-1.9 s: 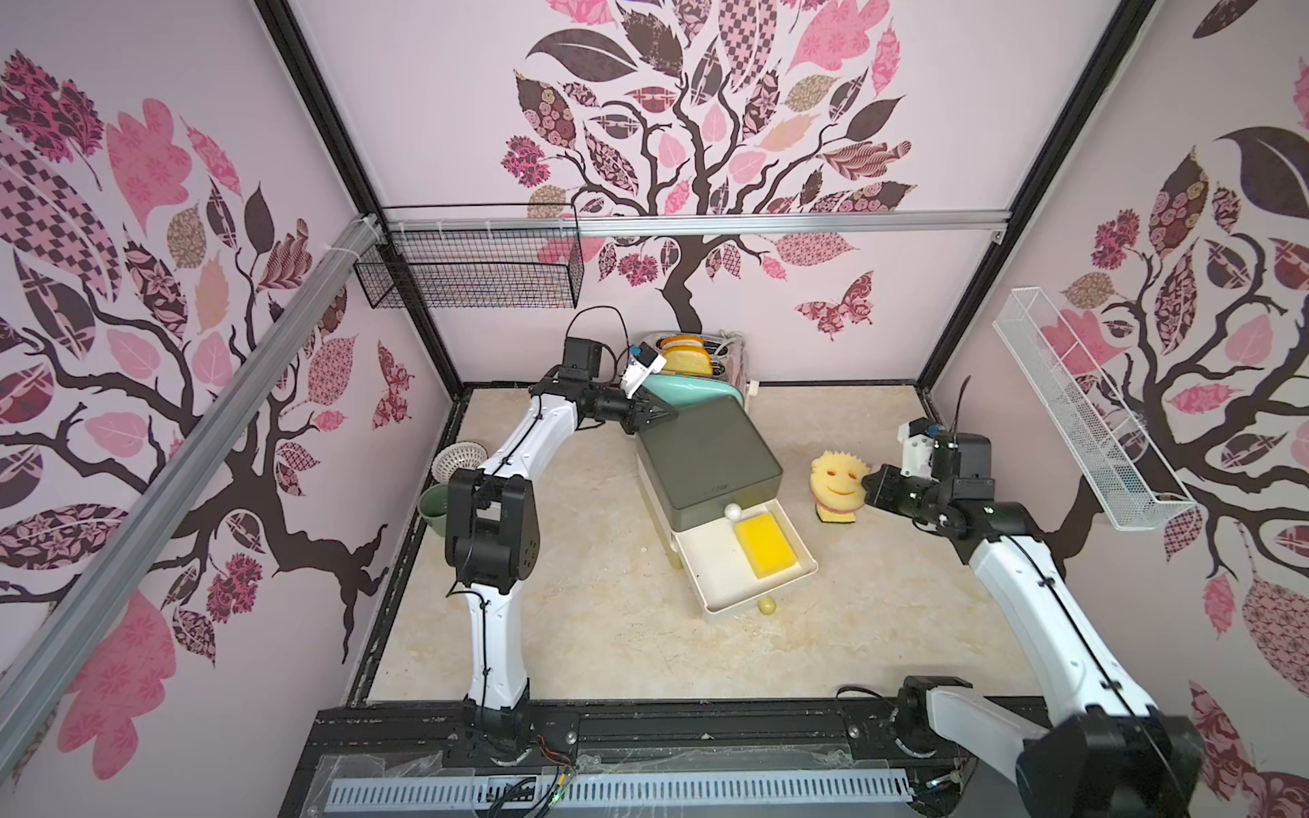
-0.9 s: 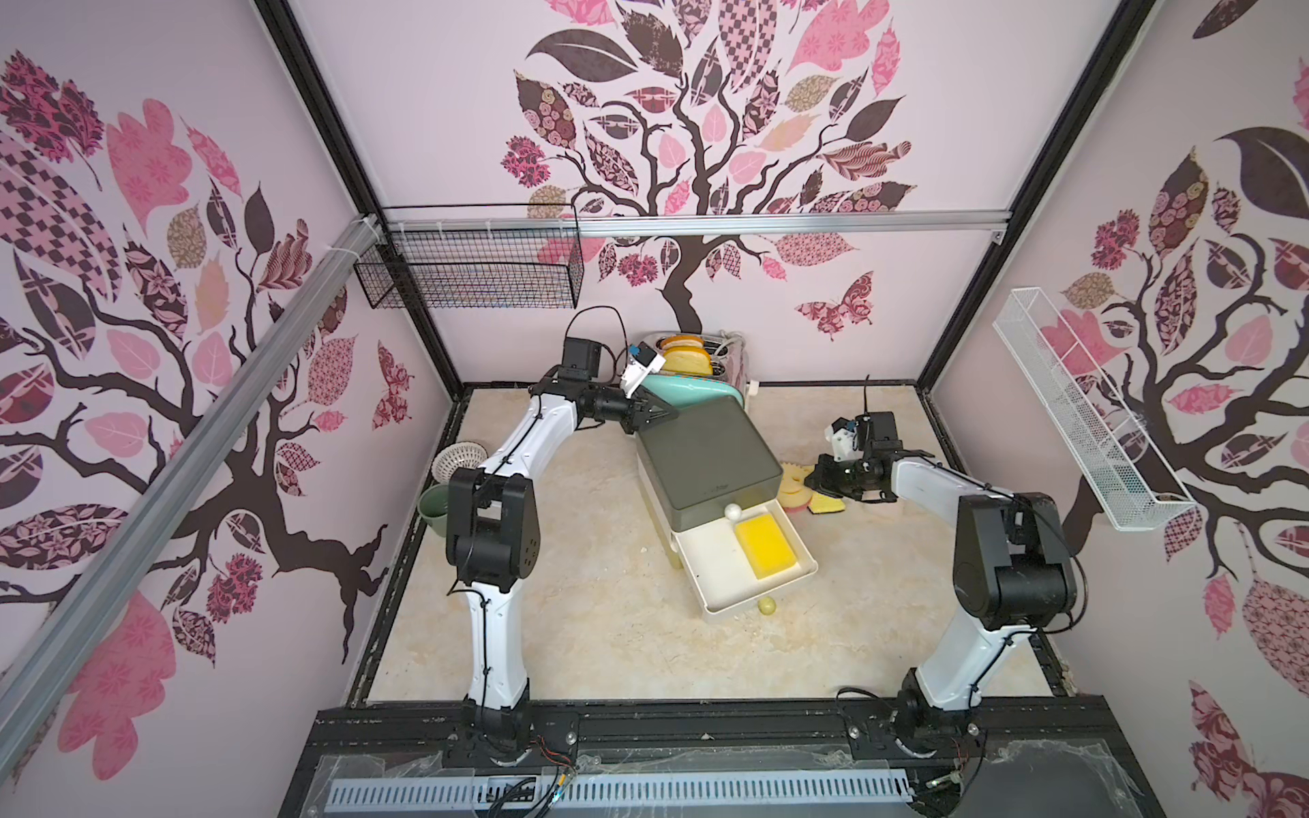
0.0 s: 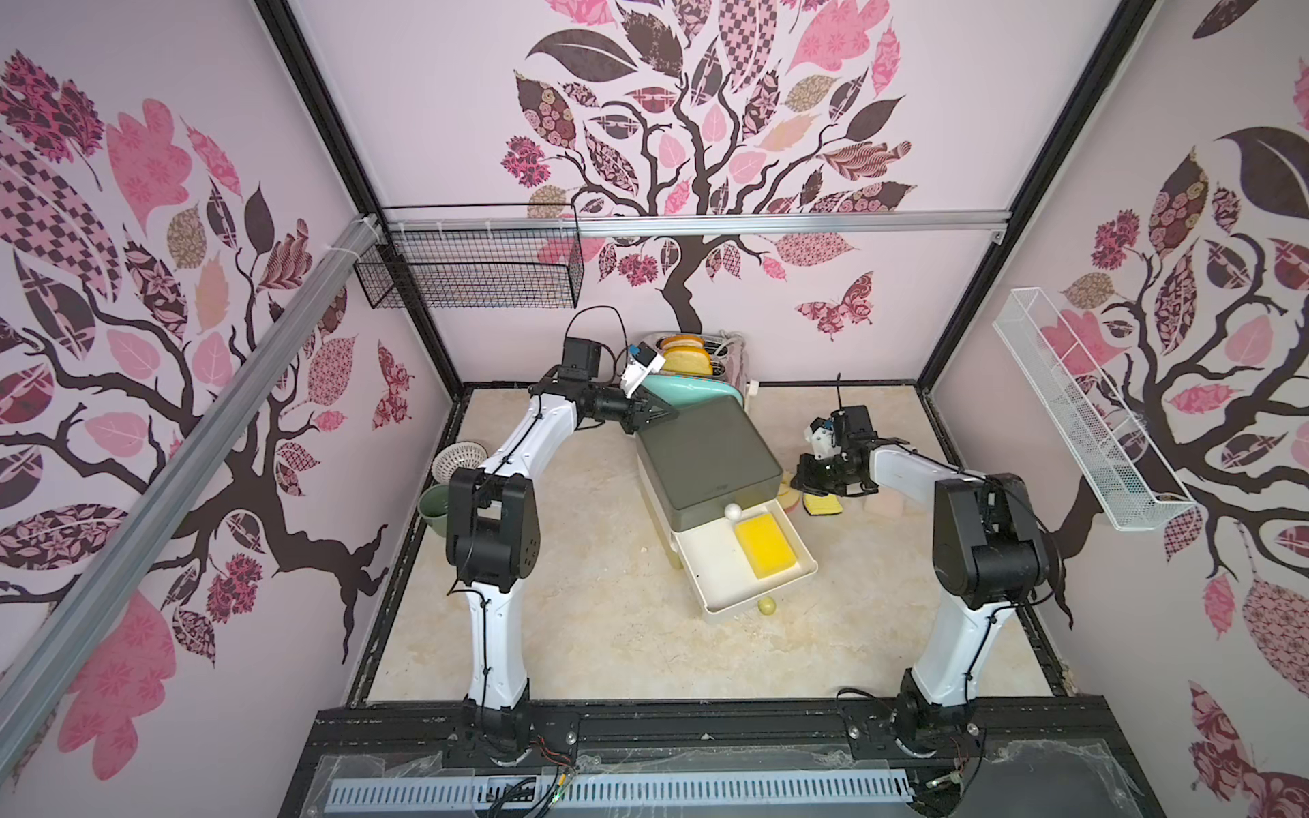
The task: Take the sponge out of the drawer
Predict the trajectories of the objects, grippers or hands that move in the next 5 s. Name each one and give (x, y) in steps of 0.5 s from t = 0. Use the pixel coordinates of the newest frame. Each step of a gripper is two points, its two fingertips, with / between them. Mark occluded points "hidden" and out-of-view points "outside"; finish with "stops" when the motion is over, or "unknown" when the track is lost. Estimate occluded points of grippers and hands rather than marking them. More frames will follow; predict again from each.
yellow rectangular sponge: (765, 544) (765, 544) (765, 544) (765, 544) (765, 544) (764, 544) (762, 543) (760, 541) (760, 540) (794, 504) (840, 456)
robot's right gripper: (791, 483)/(792, 483) (819, 483)/(819, 483) (804, 464)/(824, 468) (786, 455)/(807, 450) (765, 546)/(787, 536) (760, 570)/(783, 559) (749, 566)/(773, 555) (748, 564)/(769, 555) (762, 556)/(763, 555) (778, 539)/(779, 538) (849, 472)/(850, 472)

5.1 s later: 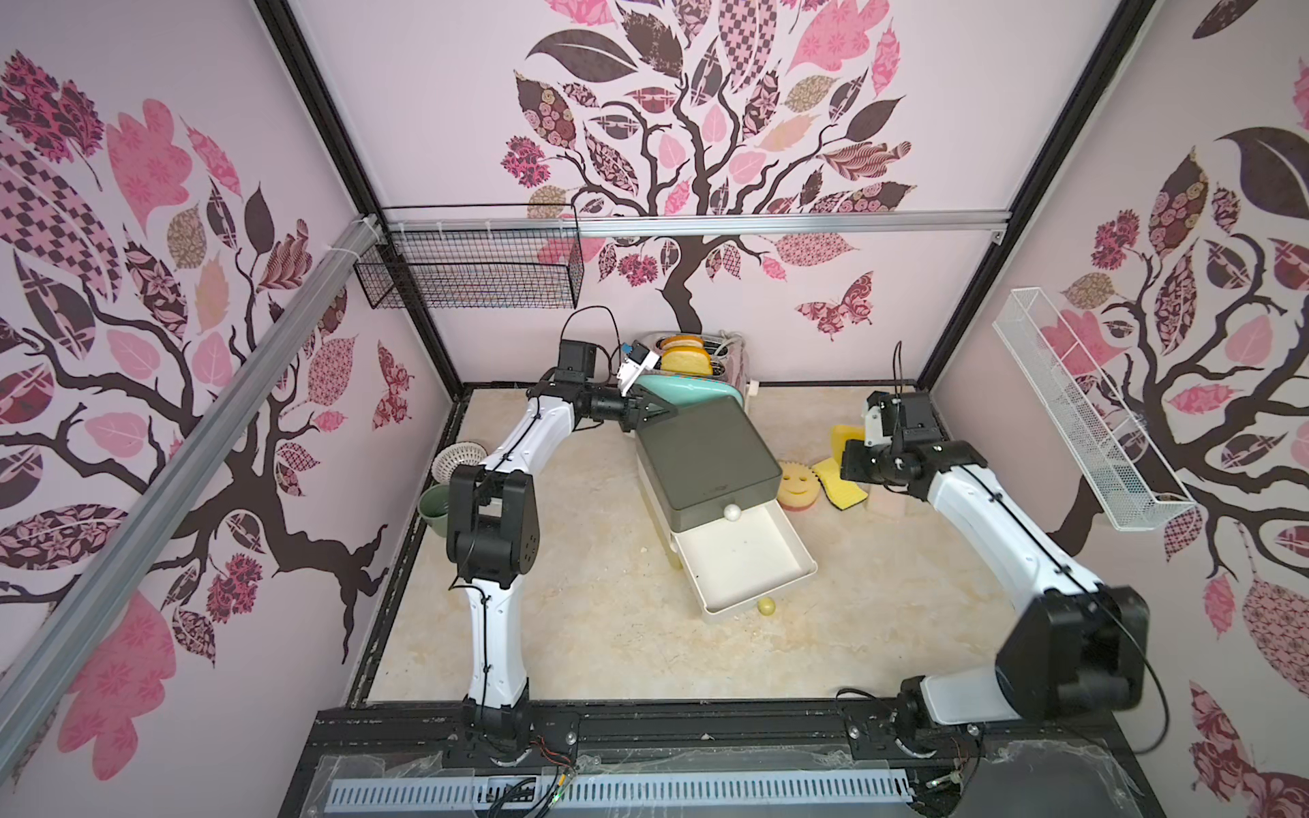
yellow rectangular sponge: (849, 446) (817, 424) stops
white drawer with yellow knob: (744, 558) (744, 558) (744, 558) (744, 558) (744, 558) (744, 558) (744, 558) (742, 553) (728, 528) (716, 508) (709, 497)
robot's right gripper: (848, 461)/(848, 461) (815, 426)/(815, 426) (800, 434)/(813, 436) (824, 394)/(826, 394) (791, 510)/(792, 510) (780, 590)/(780, 589) (766, 610)/(767, 610) (754, 603)/(755, 603) (746, 566)/(747, 566) (736, 534)/(737, 534) (733, 520)/(733, 520)

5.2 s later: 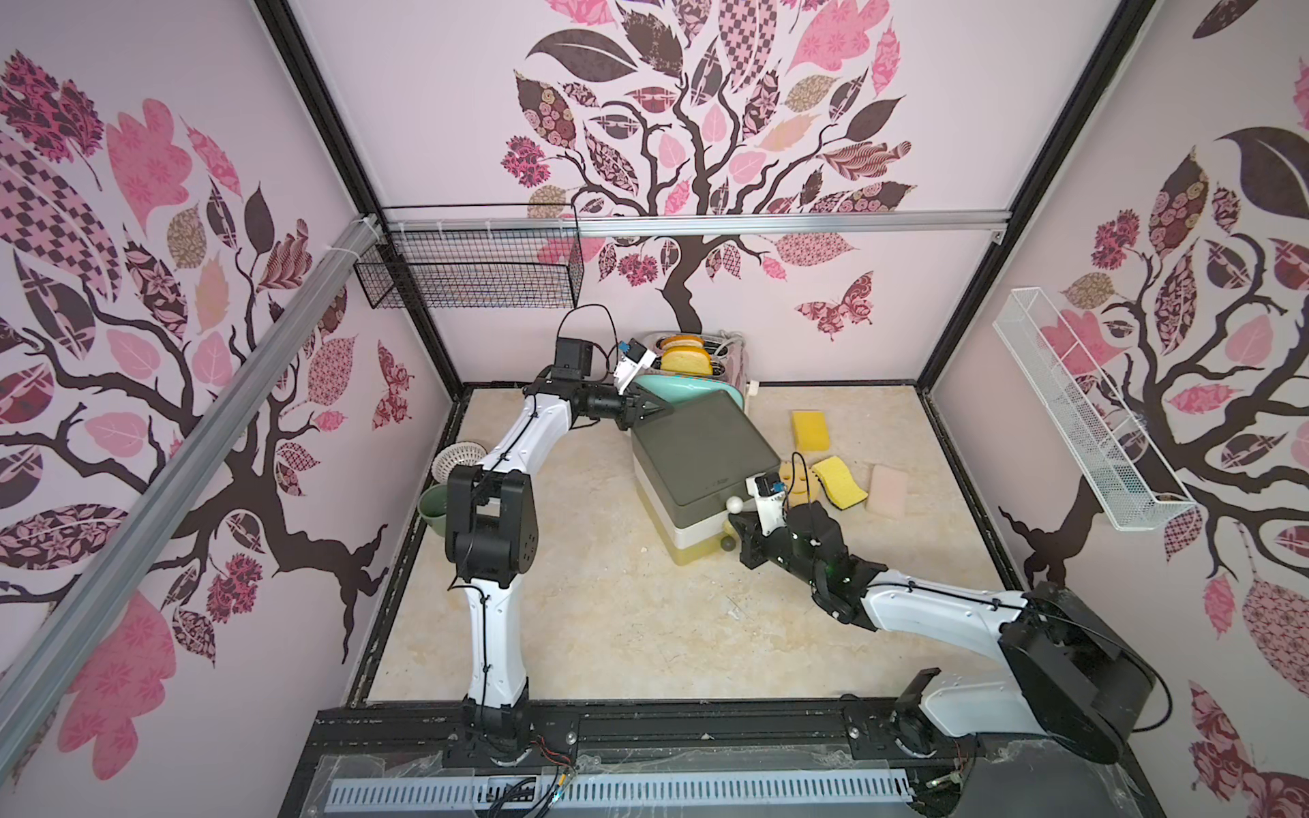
yellow drawer with grey knob: (708, 511) (708, 511) (708, 511) (708, 511) (708, 511) (708, 511) (708, 512) (710, 517) (726, 549) (740, 576) (744, 585)
green scouring sponge: hidden hidden hidden hidden hidden hidden hidden hidden (705, 560) (720, 590) (726, 601)
green scouring sponge: hidden hidden hidden hidden hidden hidden hidden hidden (745, 538) (756, 565) (761, 575)
robot's right gripper: (730, 517)/(730, 517) (741, 528)/(747, 525) (753, 579)/(783, 575) (746, 565)/(767, 569) (735, 547)/(750, 552) (725, 540)/(738, 544) (723, 541)/(734, 545) (725, 543)/(730, 545) (745, 581)/(752, 582) (760, 620)/(768, 621) (767, 642)/(787, 644)

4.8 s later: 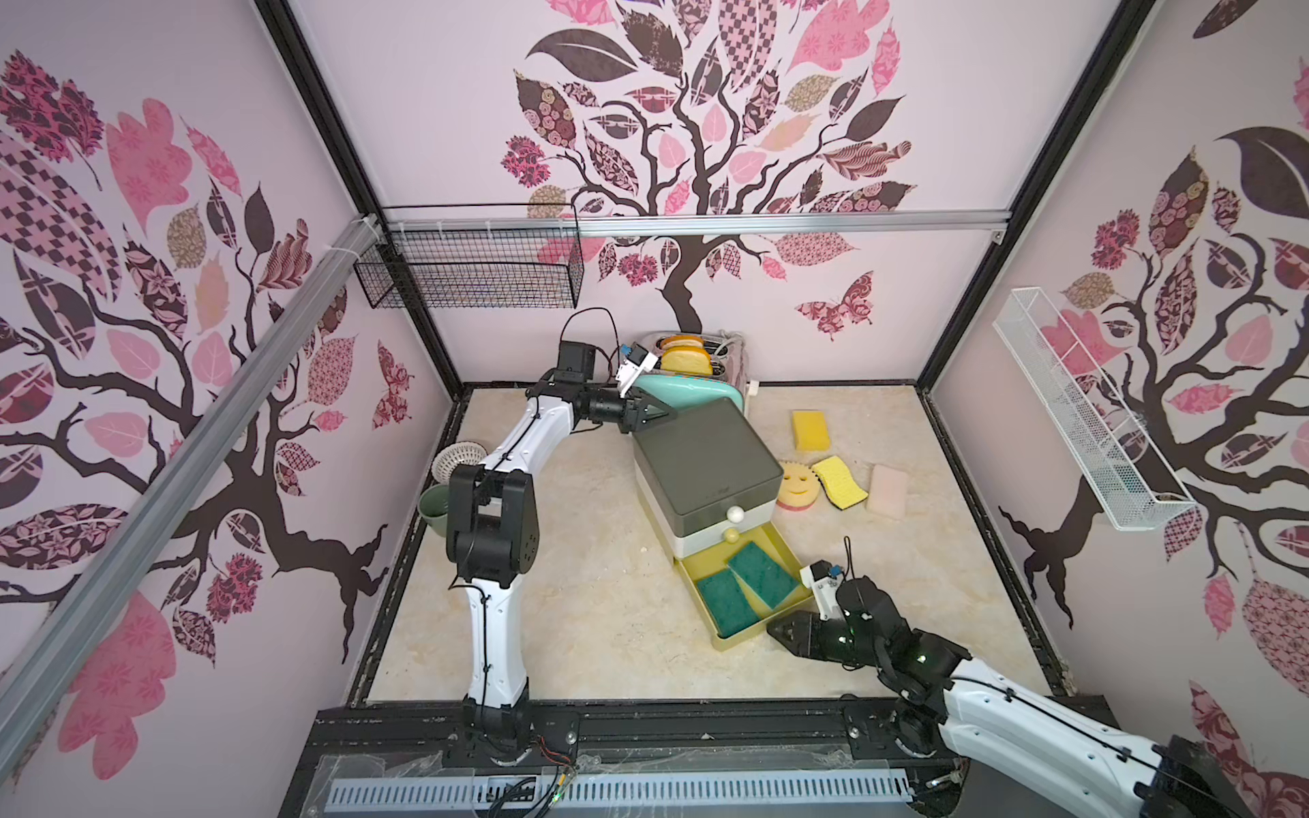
green scouring sponge: (726, 601) (726, 601) (726, 601) (726, 601) (726, 601) (730, 598) (755, 577) (805, 544) (830, 536) (821, 545) (820, 546)
robot's right gripper: (768, 631)/(779, 633) (761, 626)/(782, 624) (737, 610)/(760, 602) (727, 602)/(748, 594) (732, 602)/(741, 598) (742, 595)/(743, 594) (762, 567)/(763, 567) (835, 532)/(836, 532) (843, 534)/(844, 534) (832, 537)/(842, 540) (792, 521)/(806, 519)

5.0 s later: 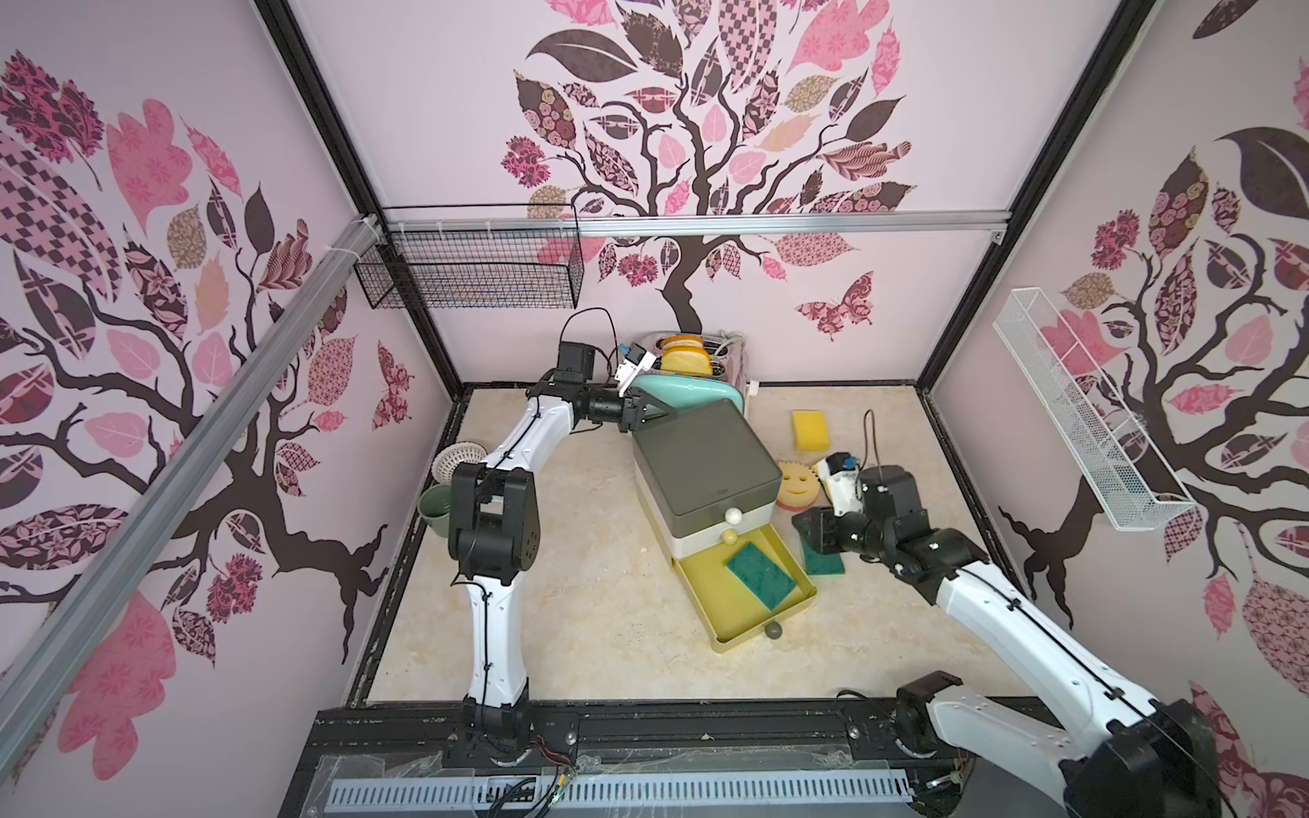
green scouring sponge: (761, 575) (761, 575) (761, 575) (761, 575) (757, 570) (757, 565) (764, 553) (830, 525) (870, 524) (868, 540) (867, 540)
robot's right gripper: (792, 521)/(806, 519) (767, 585)/(781, 580) (757, 593)/(773, 586) (751, 598)/(770, 588) (747, 590)/(765, 581) (755, 578)/(756, 578) (768, 572)/(768, 572) (818, 528)/(819, 528) (858, 541)/(858, 541) (858, 543)/(858, 543) (854, 538)/(870, 541)

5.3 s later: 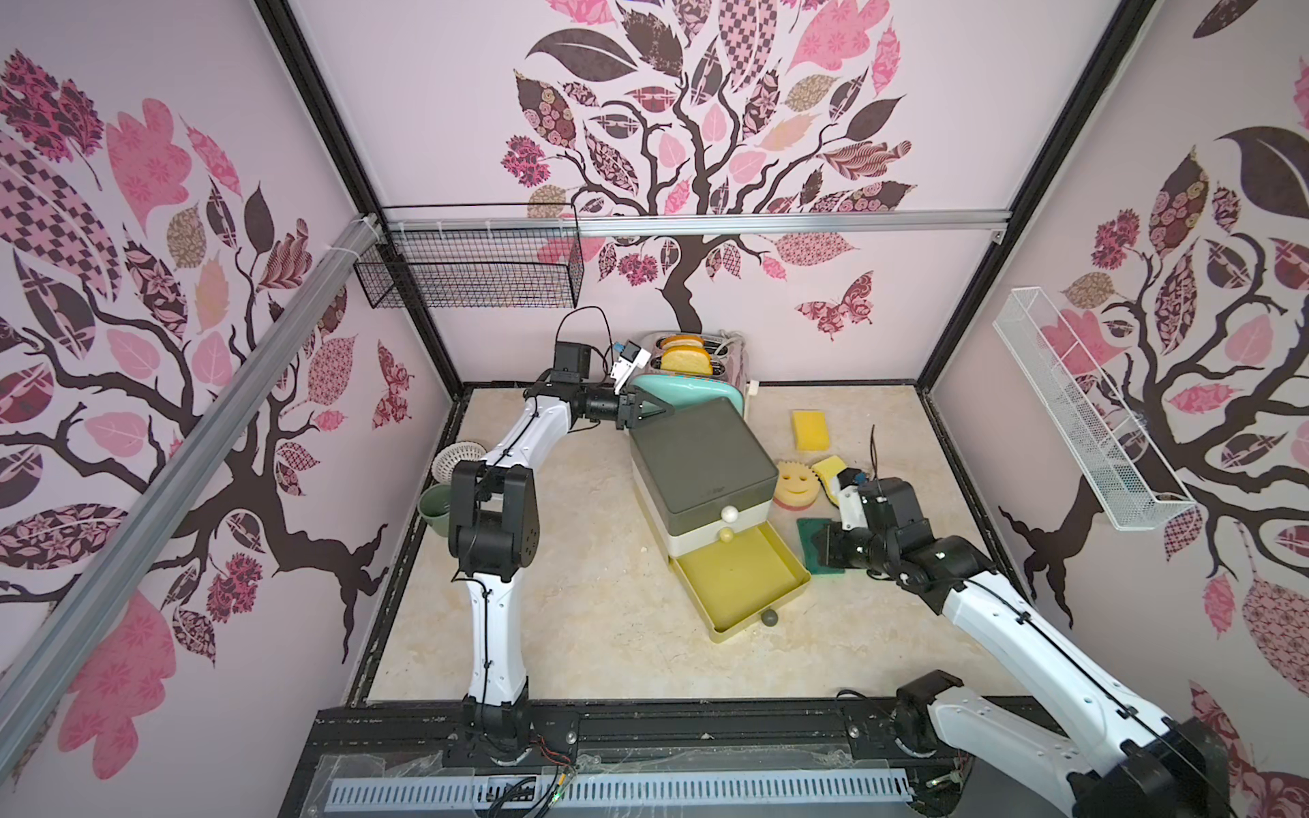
yellow drawer with grey knob: (740, 577) (740, 577) (740, 577) (734, 575) (725, 561) (717, 542) (712, 528) (706, 519) (697, 511) stops
robot's left gripper: (670, 409)/(671, 412) (670, 410)/(671, 412) (670, 410)/(671, 412) (671, 410)/(673, 413) (672, 411)/(673, 413) (672, 411)/(673, 413) (672, 411)/(673, 413) (671, 410)/(673, 413) (639, 357)/(646, 362) (568, 351)/(608, 362) (507, 472)/(552, 465)
robot's right gripper: (811, 540)/(812, 540) (783, 617)/(784, 617) (773, 625)/(774, 624) (757, 613)/(758, 613) (743, 598)/(743, 598) (721, 574)/(722, 573) (710, 564)/(711, 564) (702, 558)/(702, 558) (729, 536)/(757, 519) (845, 474)/(877, 476) (837, 490)/(868, 490)

